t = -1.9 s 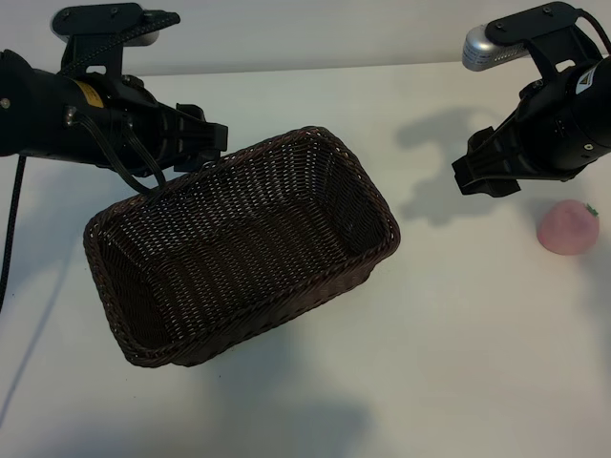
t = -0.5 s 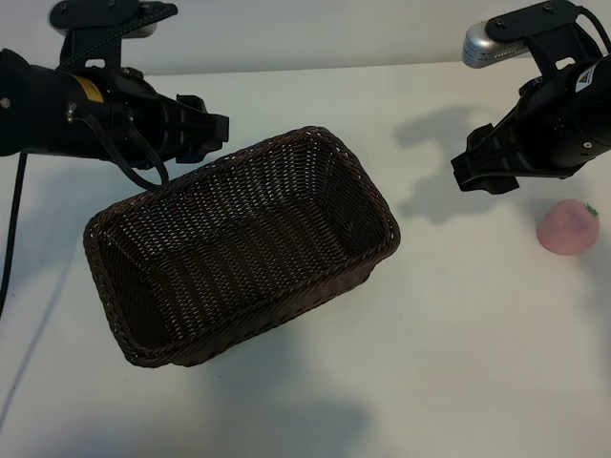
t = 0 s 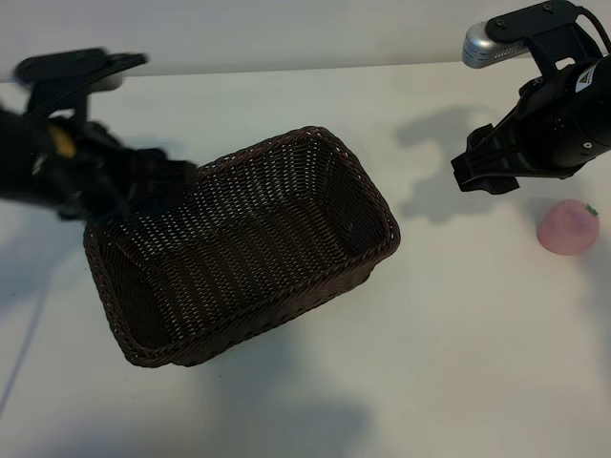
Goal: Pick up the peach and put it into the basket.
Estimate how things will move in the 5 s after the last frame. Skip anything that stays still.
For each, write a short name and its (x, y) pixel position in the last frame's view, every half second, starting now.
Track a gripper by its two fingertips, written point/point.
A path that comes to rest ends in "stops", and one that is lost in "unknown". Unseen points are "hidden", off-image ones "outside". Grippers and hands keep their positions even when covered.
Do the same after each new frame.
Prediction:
dark brown wicker basket: (243, 248) (243, 248) (243, 248) (243, 249) (250, 252) (264, 250) (269, 251) (277, 241) (281, 215) (285, 196) (308, 181)
robot's left gripper: (130, 198)/(177, 194) (80, 267)/(128, 249) (70, 294)/(115, 272) (116, 301)/(156, 281) (132, 294)/(162, 278) (144, 281)/(172, 264) (145, 251)/(171, 233) (149, 224)/(173, 204) (164, 197)/(184, 175) (145, 176)/(163, 152) (194, 164)/(210, 141)
robot's right gripper: (465, 180)/(511, 164) (467, 188)/(513, 172) (467, 189)/(514, 173) (467, 189)/(514, 173) (468, 190)/(514, 174) (468, 190)/(514, 174) (468, 192)/(515, 176) (471, 200)/(517, 183) (471, 201)/(517, 185) stops

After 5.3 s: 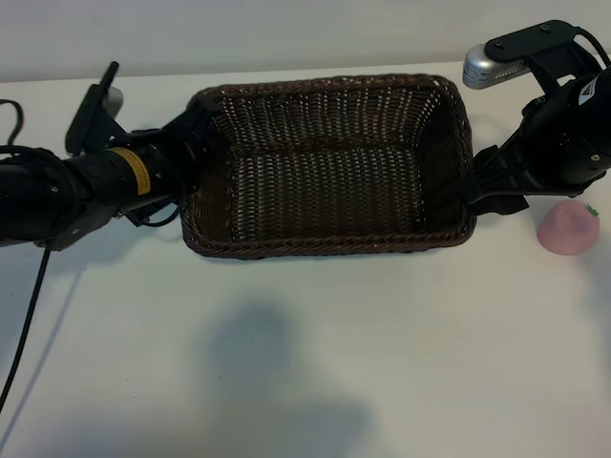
dark brown wicker basket: (329, 167) (339, 186) (343, 188) (356, 189) (369, 186) stops
robot's left gripper: (212, 162)/(227, 139) (226, 179)/(242, 157) (228, 177)/(246, 153) (234, 178)/(263, 145) (240, 146)/(269, 120) (194, 73)/(238, 76) outside/(186, 26) outside outside outside outside
robot's right gripper: (473, 205)/(518, 189) (473, 205)/(519, 189) (473, 206)/(519, 189) (473, 206)/(519, 189) (474, 209)/(520, 193) (476, 213)/(521, 196) (476, 215)/(522, 198) stops

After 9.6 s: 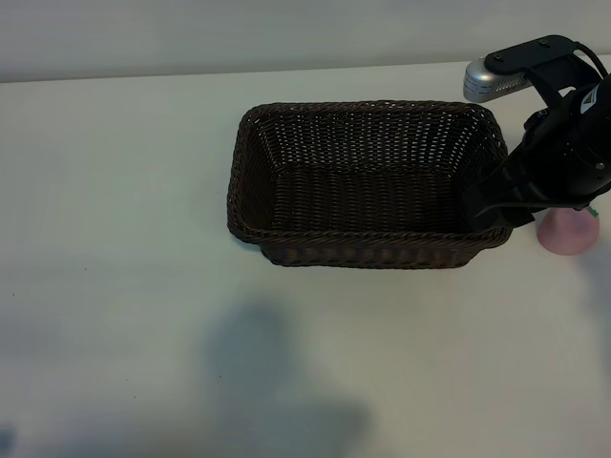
pink peach: (568, 227) (568, 227) (568, 227) (568, 227) (568, 227) (568, 227) (568, 227) (568, 227) (572, 226) (576, 226) (584, 219)
robot's right gripper: (477, 223)/(523, 206) (477, 223)/(523, 206) (477, 223)/(523, 206) (477, 223)/(523, 206) (474, 215)/(520, 198) (479, 184)/(525, 168) (565, 178)/outside (540, 209)/(586, 205) (545, 216)/(591, 211) (567, 215)/(580, 214) (588, 215)/(591, 214)

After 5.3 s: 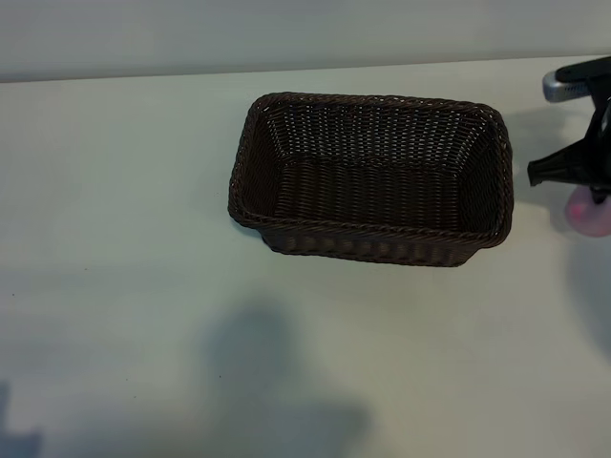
pink peach: (594, 209) (576, 177) (481, 144) (425, 161) (414, 176) (412, 197) (412, 213) stops
robot's right gripper: (598, 196)/(602, 195) (580, 161)/(583, 161) (478, 114)/(481, 113) (422, 143)/(425, 142) (409, 165)/(411, 164) (400, 173)/(420, 164) (390, 159)/(433, 140) (448, 114)/(494, 100) outside outside outside

